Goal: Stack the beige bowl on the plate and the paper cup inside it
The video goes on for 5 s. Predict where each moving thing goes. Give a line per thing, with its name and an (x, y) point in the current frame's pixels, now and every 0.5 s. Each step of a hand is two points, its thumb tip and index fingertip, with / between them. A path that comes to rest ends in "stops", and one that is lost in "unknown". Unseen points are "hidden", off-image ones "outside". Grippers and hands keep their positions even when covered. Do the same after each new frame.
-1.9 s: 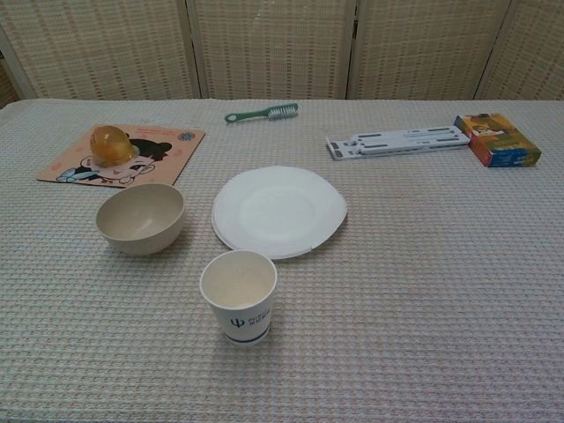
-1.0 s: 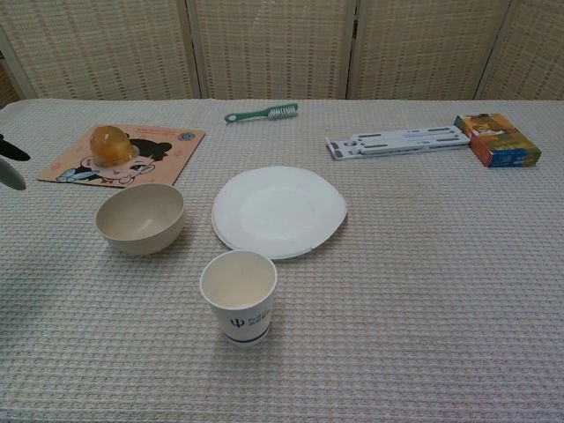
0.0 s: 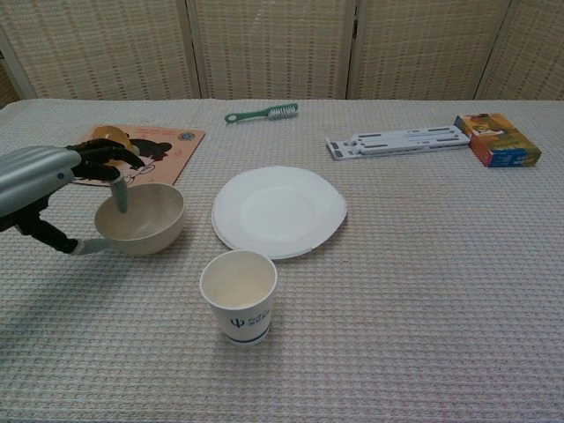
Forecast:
beige bowl: (141, 219) (141, 219) (143, 216) (139, 203) (173, 190) (216, 171) (252, 182) (277, 195) (277, 193) (272, 190) (276, 192)
five-fingered robot hand: (112, 242)/(123, 211) (122, 249)/(129, 225) (130, 245)/(126, 229) (131, 238)/(124, 224) (164, 227)/(159, 213) (205, 205)/(202, 191) (239, 217)/(237, 203) (264, 228)/(264, 215) (263, 226)/(264, 213) (260, 223)/(259, 210) (260, 222)/(262, 208)

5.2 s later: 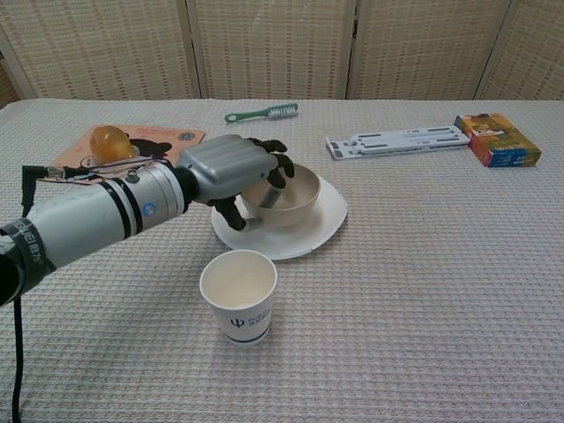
five-fingered robot hand: (262, 222)/(264, 208) (264, 214)/(276, 199) (239, 216)/(277, 167) (178, 194)/(221, 130) (143, 245)/(197, 177) (138, 292)/(201, 218) (151, 310)/(215, 235) (167, 317)/(229, 243) (181, 322)/(242, 250) (194, 323)/(254, 254) (194, 313)/(253, 252)

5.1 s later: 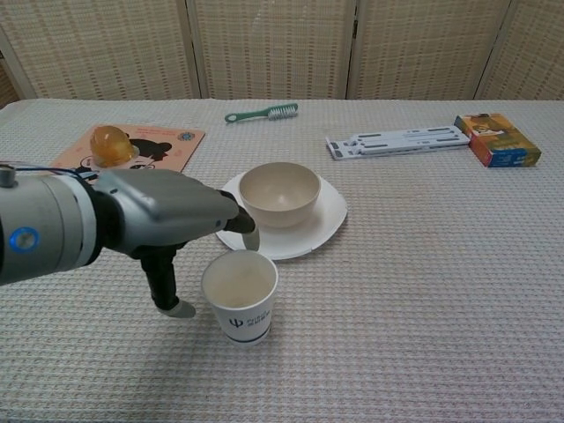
white paper cup: (241, 296) (241, 297) (239, 298) (239, 299) (238, 302) (236, 276) (215, 201) (229, 171) (246, 160) (258, 164) (266, 179)
five-fingered robot hand: (194, 312)/(253, 251) (200, 316)/(255, 256) (198, 311)/(251, 256) (197, 316)/(250, 258) (206, 319)/(249, 266) (204, 291)/(245, 238) (185, 211)/(219, 162) (201, 177)/(229, 132) (221, 163)/(245, 125) (235, 167)/(256, 132) (245, 183)/(266, 148)

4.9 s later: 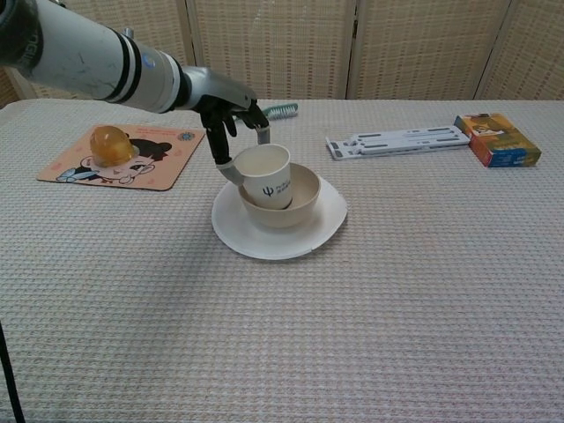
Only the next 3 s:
white paper cup: (265, 178) (274, 183) (282, 185) (289, 185) (283, 184) stops
five-fingered robot hand: (243, 182)/(264, 147) (253, 189)/(273, 154) (262, 189)/(281, 156) (270, 186)/(289, 154) (269, 177)/(290, 148) (262, 162)/(285, 132) (197, 129)/(233, 71)

